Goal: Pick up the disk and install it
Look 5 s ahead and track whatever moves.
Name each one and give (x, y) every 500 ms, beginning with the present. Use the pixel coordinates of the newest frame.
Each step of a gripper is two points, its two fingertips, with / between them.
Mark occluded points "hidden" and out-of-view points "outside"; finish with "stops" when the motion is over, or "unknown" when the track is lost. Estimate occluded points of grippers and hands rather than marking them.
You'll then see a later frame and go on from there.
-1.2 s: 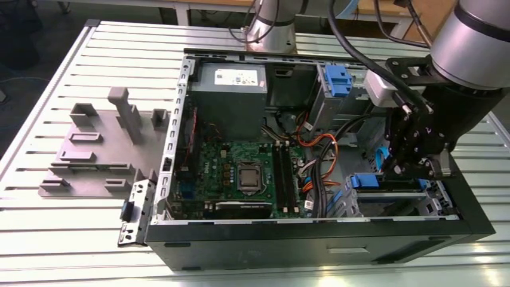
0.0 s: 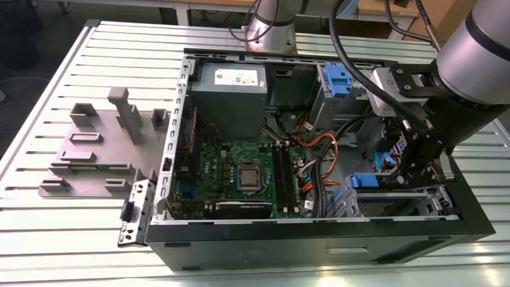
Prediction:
gripper: (383, 151)/(393, 180) (383, 151)/(393, 180) (383, 153)/(392, 178) (384, 156)/(391, 177) (384, 156)/(391, 177) (384, 157)/(391, 176) (385, 159)/(390, 175) (385, 159)/(390, 175) (385, 159)/(390, 175) (386, 162)/(390, 173) (386, 164)/(389, 171)

